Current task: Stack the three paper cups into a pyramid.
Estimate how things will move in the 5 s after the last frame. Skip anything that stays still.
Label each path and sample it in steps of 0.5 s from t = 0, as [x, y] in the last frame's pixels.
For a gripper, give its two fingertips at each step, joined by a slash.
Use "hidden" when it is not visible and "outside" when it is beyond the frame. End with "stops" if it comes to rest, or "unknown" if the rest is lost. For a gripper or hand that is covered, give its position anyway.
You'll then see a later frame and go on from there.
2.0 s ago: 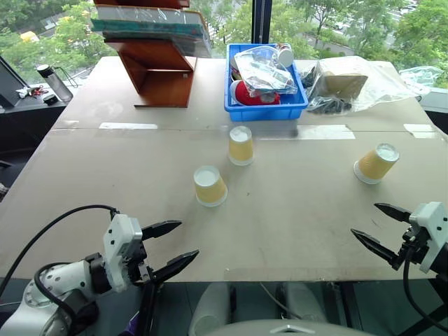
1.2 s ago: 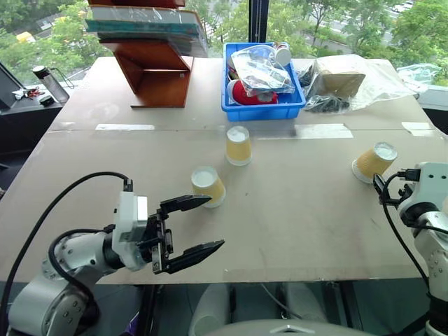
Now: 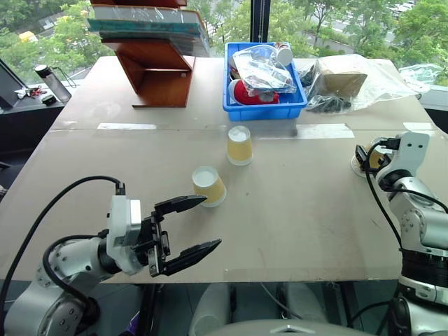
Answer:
yellow paper cup: [371, 158] [358, 159] [307, 169] [304, 177] [301, 185] [302, 190] stops
yellow paper cup: [210, 186] [210, 186] [210, 186] [210, 186] [210, 186] [210, 186] [210, 186] [211, 186] [222, 186] [247, 187] [272, 188]
left gripper: [208, 197]/[222, 240] [206, 197]/[220, 239] [204, 199]/[218, 240] [199, 197]/[215, 236] [194, 196]/[211, 231] [187, 193]/[206, 220] [193, 180]/[211, 201] [204, 175]/[221, 191] [221, 175]/[235, 190] [249, 176]/[259, 193] [277, 177]/[284, 197]
right gripper: [387, 143]/[357, 146] [371, 143]/[350, 149] [321, 148]/[298, 166] [320, 156]/[298, 178] [320, 164]/[297, 190] [325, 169]/[308, 206] [326, 174]/[315, 218] [326, 179]/[313, 224] [328, 183]/[313, 226] [332, 187]/[314, 229] [337, 192]/[315, 232]

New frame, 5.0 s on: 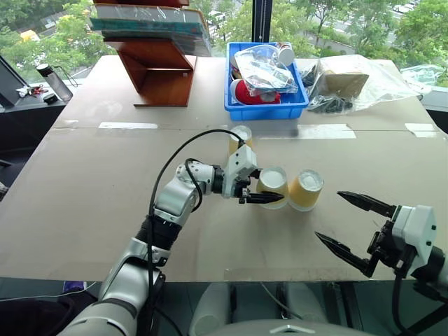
yellow paper cup: [241, 146] [241, 146] [241, 146] [241, 146] [241, 146] [241, 146] [242, 144] [262, 140] [292, 147] [299, 160] [300, 163]
left gripper: [277, 177]/[284, 197] [278, 180]/[285, 200] [266, 170]/[275, 193] [236, 147]/[250, 167] [233, 137]/[248, 154] [239, 135]/[252, 150] [241, 134]/[252, 147] [261, 131]/[271, 145] [293, 137]/[301, 154] [300, 151]/[309, 170] [301, 153]/[311, 172]
right gripper: [337, 192]/[315, 232] [338, 192]/[315, 232] [338, 191]/[315, 230] [336, 186]/[314, 226] [337, 188]/[315, 228] [344, 176]/[319, 216] [348, 176]/[322, 215] [353, 182]/[325, 219] [357, 186]/[328, 222] [367, 187]/[337, 222] [387, 190]/[358, 225]

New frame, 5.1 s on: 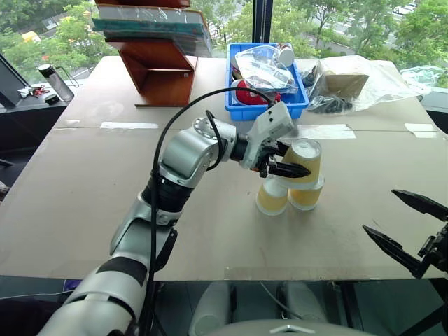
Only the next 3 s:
yellow paper cup: [300, 163] [294, 159] [268, 150] [289, 160] [302, 166] stops
left gripper: [302, 153]/[311, 173] [298, 148]/[306, 168] [270, 139]/[278, 160] [292, 149]/[301, 170] [303, 154]/[312, 175] [290, 150]/[302, 178] [221, 174]/[232, 197]
right gripper: [391, 190]/[363, 225] [395, 189]/[372, 223] [393, 171]/[372, 206] [392, 177]/[370, 212] [393, 186]/[371, 220] stops

